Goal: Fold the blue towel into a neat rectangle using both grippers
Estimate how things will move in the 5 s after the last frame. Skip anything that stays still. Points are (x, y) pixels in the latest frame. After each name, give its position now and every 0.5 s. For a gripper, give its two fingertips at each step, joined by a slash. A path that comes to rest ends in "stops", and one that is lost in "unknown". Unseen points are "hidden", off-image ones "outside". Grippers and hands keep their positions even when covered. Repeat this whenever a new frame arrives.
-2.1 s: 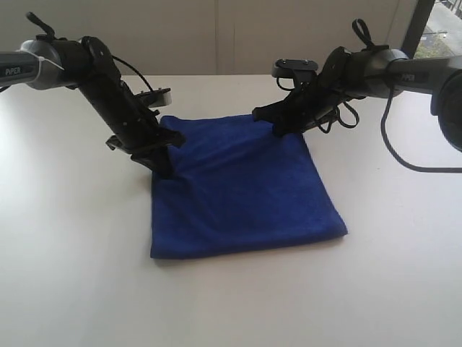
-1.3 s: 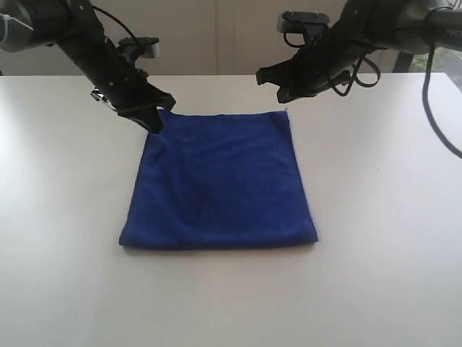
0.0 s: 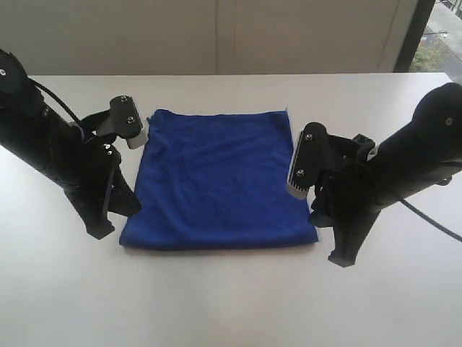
blue towel: (219, 183) (219, 183) (219, 183) (219, 185) (219, 189) (220, 222) (222, 202) (220, 186) (218, 176) stops
robot's left gripper: (133, 208)/(133, 211) (132, 209)/(130, 244) (131, 219)/(129, 258) (131, 240)/(130, 254) (127, 242)/(127, 245) (109, 291)/(108, 295) (127, 210)/(128, 213) (131, 142)/(133, 145) (136, 128)/(138, 130) (141, 132)/(143, 134) (133, 120)/(152, 143)
robot's right gripper: (313, 223)/(316, 212) (311, 250)/(311, 213) (311, 259)/(307, 221) (308, 247)/(307, 232) (313, 247)/(313, 246) (334, 271)/(334, 270) (323, 197)/(323, 196) (298, 148)/(298, 147) (296, 129)/(297, 128) (292, 130)/(293, 129) (287, 132)/(304, 108)

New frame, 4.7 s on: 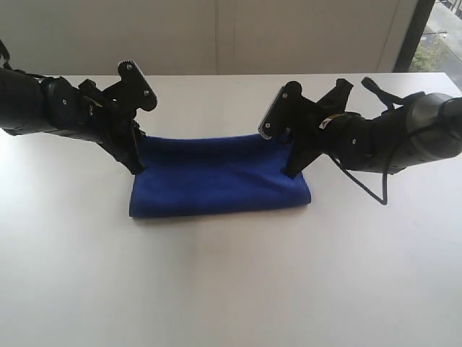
robot's left gripper: (138, 128)/(147, 139) (134, 118)/(148, 133) (127, 124)/(129, 124) (137, 172)/(139, 172) (140, 166)/(142, 166) (142, 163)/(144, 163) (94, 151)/(96, 151) (105, 183)/(107, 182) (161, 172)/(162, 171) (159, 195)/(161, 194) (158, 196)/(160, 196)
robot's right gripper: (290, 132)/(297, 119) (305, 113)/(320, 100) (295, 120)/(295, 120) (298, 164)/(299, 164) (310, 172)/(310, 172) (304, 180)/(304, 180) (334, 157)/(335, 157) (316, 192)/(316, 192) (287, 157)/(287, 157) (279, 166)/(279, 166) (273, 159)/(273, 159)

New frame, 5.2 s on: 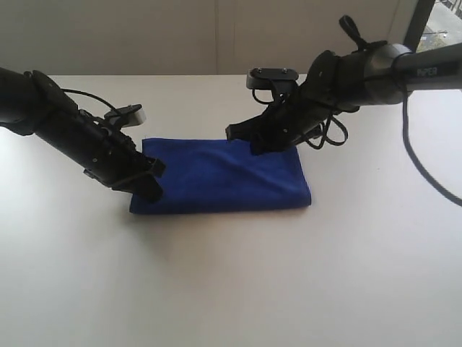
robot's left gripper: (158, 197)/(160, 196) (156, 201)/(158, 201) (160, 188)/(162, 188) (174, 210)/(176, 209) (173, 211)/(175, 211) (171, 214)/(173, 213) (171, 176)/(173, 176) (127, 168)/(129, 168) (136, 177)/(138, 177) (155, 165)/(157, 164) (125, 168)/(127, 168)
robot's right gripper: (253, 149)/(253, 149) (258, 160)/(258, 160) (257, 152)/(257, 152) (246, 172)/(246, 172) (258, 160)/(258, 160) (259, 142)/(259, 142) (271, 141)/(272, 141) (314, 181)/(314, 180) (317, 189)/(317, 189) (311, 201)/(311, 201) (329, 187)/(329, 187)

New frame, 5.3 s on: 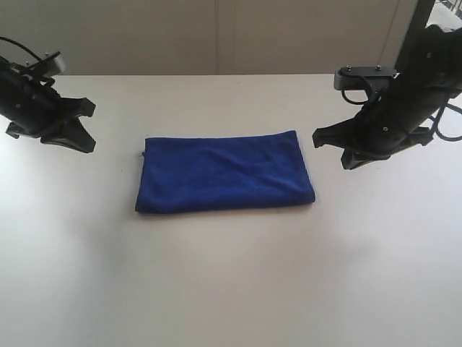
robot's left gripper: (92, 150)/(94, 149) (102, 191)/(104, 191) (118, 200)/(120, 200) (124, 201)/(126, 201) (89, 176)/(91, 175) (36, 179)/(39, 178) outside outside stops
robot's right gripper: (344, 166)/(344, 166) (333, 200)/(333, 200) (318, 196)/(318, 196) (310, 202)/(310, 202) (353, 172)/(353, 172) (401, 167)/(401, 167) outside outside outside outside outside

